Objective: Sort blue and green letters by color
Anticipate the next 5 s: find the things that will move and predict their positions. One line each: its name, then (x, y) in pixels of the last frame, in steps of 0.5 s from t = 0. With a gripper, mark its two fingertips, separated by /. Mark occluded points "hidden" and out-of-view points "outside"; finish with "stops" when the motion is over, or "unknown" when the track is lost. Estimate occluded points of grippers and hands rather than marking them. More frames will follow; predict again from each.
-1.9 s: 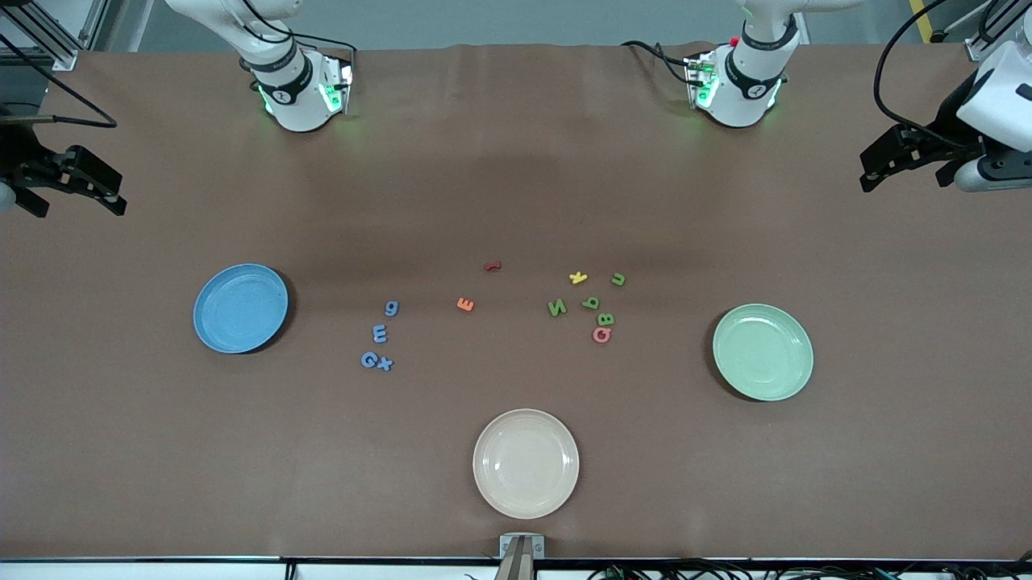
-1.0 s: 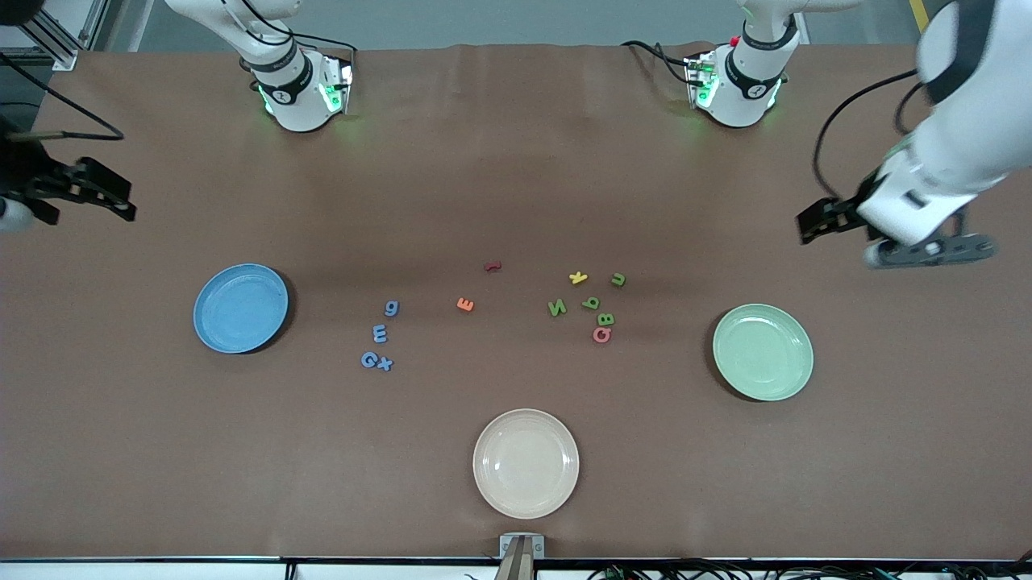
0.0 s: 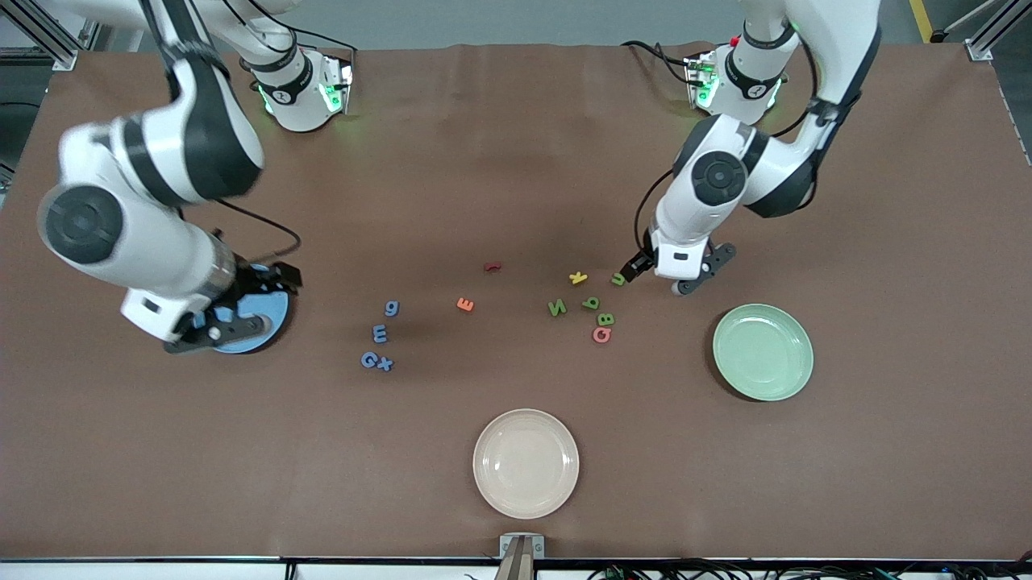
green letter u: (618, 279) hidden hidden hidden hidden hidden hidden hidden (761, 345) stops
robot's left gripper: (631, 276)/(660, 251) (612, 284)/(630, 258) (610, 288)/(624, 264) (610, 289)/(622, 269) (616, 292)/(621, 283) (686, 319)/(693, 310) (748, 345)/(757, 337) (733, 353)/(762, 330) (641, 319)/(677, 301) (587, 298)/(620, 289) (589, 313)/(619, 306)
robot's right gripper: (238, 302)/(293, 289) (319, 337)/(365, 330) (340, 356)/(382, 348) (340, 364)/(379, 352) (343, 367)/(380, 355) (350, 368)/(374, 360) (354, 369)/(369, 364) (324, 375)/(339, 371) (244, 354)/(261, 348) (214, 335)/(229, 329) (233, 309)/(248, 303)

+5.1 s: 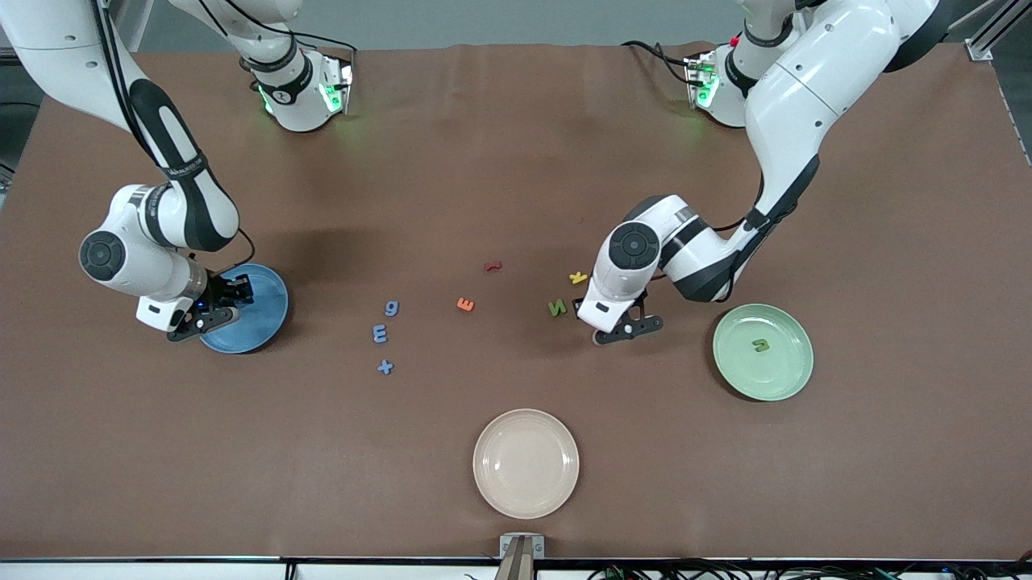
blue letter x: (385, 367) (385, 367) (385, 367) (385, 367) (385, 367) (385, 367) (385, 367) (385, 367) (383, 370) (338, 358) (281, 335)
robot's left gripper: (588, 315)/(618, 308) (587, 320)/(613, 313) (591, 322)/(615, 315) (613, 329)/(628, 324) (699, 338)/(715, 332) (756, 346)/(771, 340) (731, 349)/(768, 336) (643, 325)/(683, 306) (597, 315)/(624, 288) (585, 310)/(606, 283) (586, 312)/(604, 291)
robot's right gripper: (235, 306)/(249, 300) (233, 304)/(253, 296) (261, 315)/(300, 307) (328, 334)/(366, 343) (356, 349)/(391, 365) (369, 354)/(401, 369) (377, 357)/(398, 366) (381, 359)/(395, 365) (381, 362)/(392, 367) (343, 352)/(355, 356) (261, 326)/(274, 327)

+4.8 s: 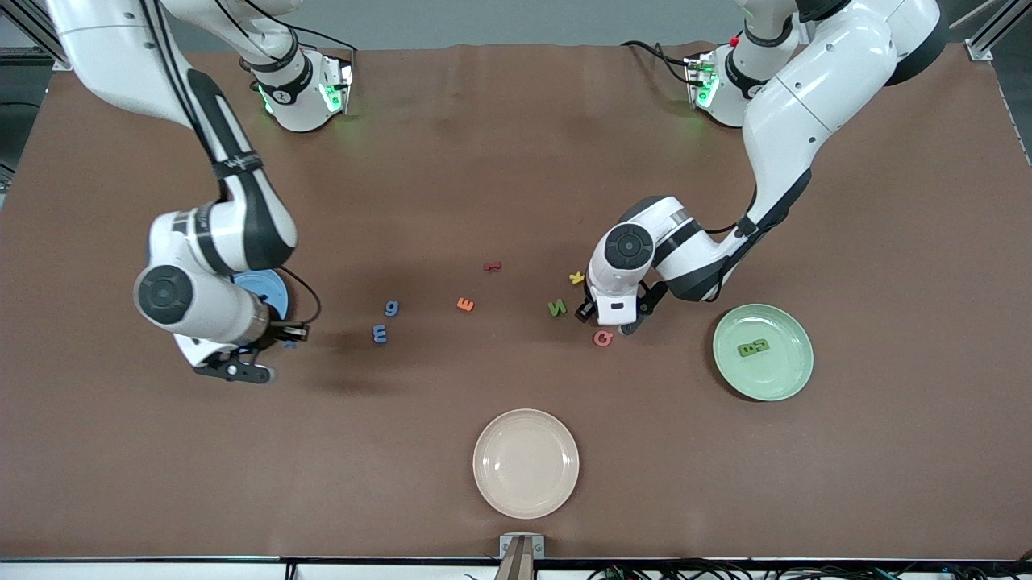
blue letter x: (289, 342) (269, 325) (258, 315) (262, 316) (263, 317) hidden (263, 317) stops
robot's left gripper: (586, 312)/(606, 288) (591, 306)/(599, 297) (607, 313)/(615, 304) (706, 341)/(716, 333) (760, 347)/(771, 341) (742, 355)/(772, 338) (622, 320)/(657, 298) (563, 304)/(594, 290) (549, 314)/(578, 302) stops
robot's right gripper: (286, 335)/(299, 337) (244, 320)/(256, 320) (249, 311)/(260, 311) (249, 307)/(265, 307) (245, 303)/(274, 302) (288, 306)/(331, 313) (342, 325)/(384, 325) (351, 345)/(391, 337) (363, 343)/(386, 338) stops

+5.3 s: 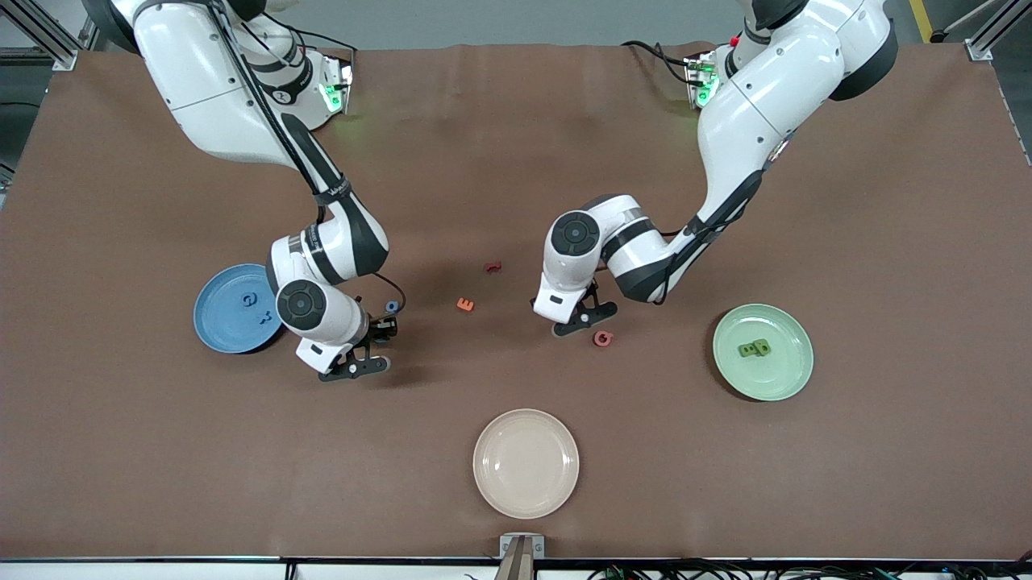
blue letter E: (379, 333) (379, 333) (379, 333) (377, 334) hidden hidden (224, 325) (212, 322) (219, 325) hidden hidden
robot's left gripper: (554, 312)/(567, 306) (594, 336)/(608, 329) (681, 360)/(695, 352) (776, 372)/(790, 363) (788, 365)/(801, 357) (769, 355)/(782, 347) (763, 350)/(776, 343) (757, 351)/(774, 343) (756, 362)/(795, 343) (773, 374)/(816, 353) (807, 383)/(853, 359)
robot's right gripper: (364, 340)/(387, 335) (364, 339)/(388, 334) (366, 338)/(388, 333) (372, 336)/(383, 334) (347, 335)/(359, 332) (274, 334)/(286, 330) (230, 323)/(241, 318) (212, 320)/(222, 315) (205, 323)/(231, 308) (230, 323)/(265, 310) (308, 310)/(345, 305)

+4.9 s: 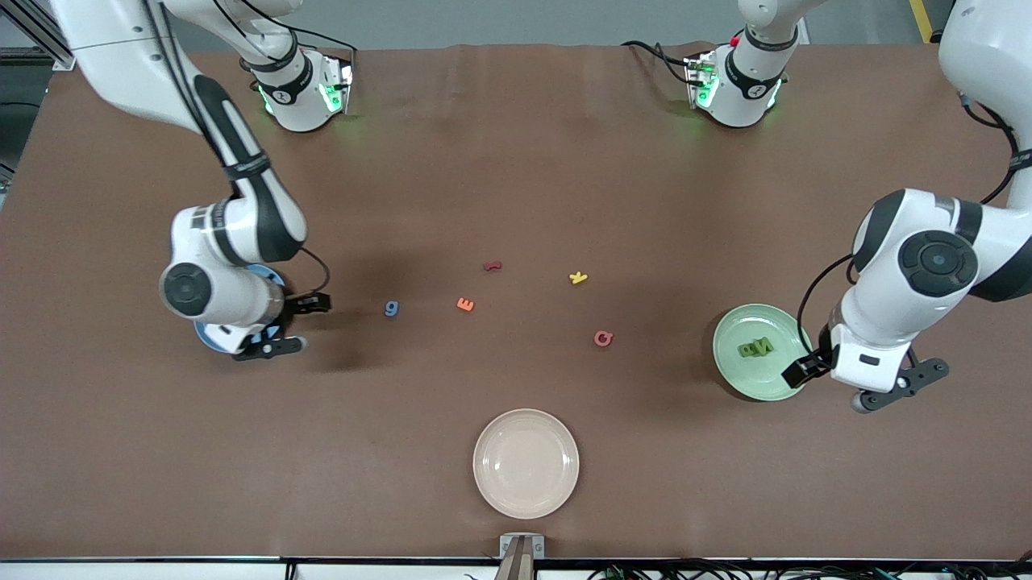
blue lowercase g: (392, 308) hidden hidden hidden hidden hidden hidden hidden hidden (270, 296) (273, 296)
robot's left gripper: (795, 383)/(841, 360) (848, 396)/(899, 372) (879, 355)/(942, 335) (919, 271)/(990, 252) (914, 224)/(979, 212) (870, 224)/(937, 218) stops
robot's right gripper: (286, 314)/(324, 307) (355, 308)/(392, 307) (370, 313)/(405, 312) (379, 313)/(406, 312) (382, 312)/(400, 312) (385, 313)/(396, 312) (352, 308)/(363, 308) (279, 306)/(291, 304) (251, 303)/(263, 300) (241, 303)/(271, 296) (184, 291)/(227, 280)

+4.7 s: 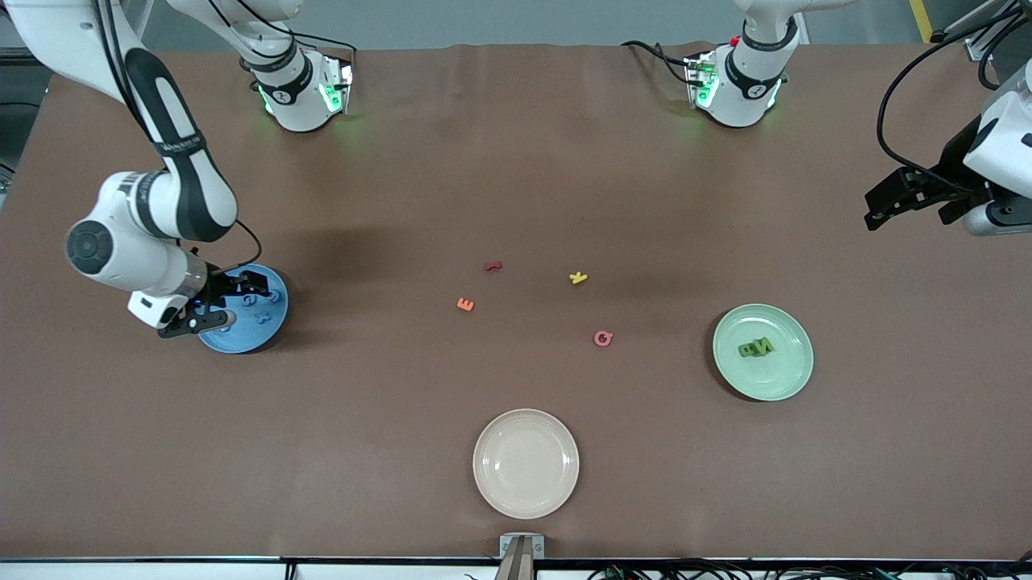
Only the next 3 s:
robot's right gripper: (225, 303)/(264, 292) (138, 278)/(185, 267) (80, 238)/(139, 232) (70, 223)/(138, 219) (47, 220)/(118, 217) stops

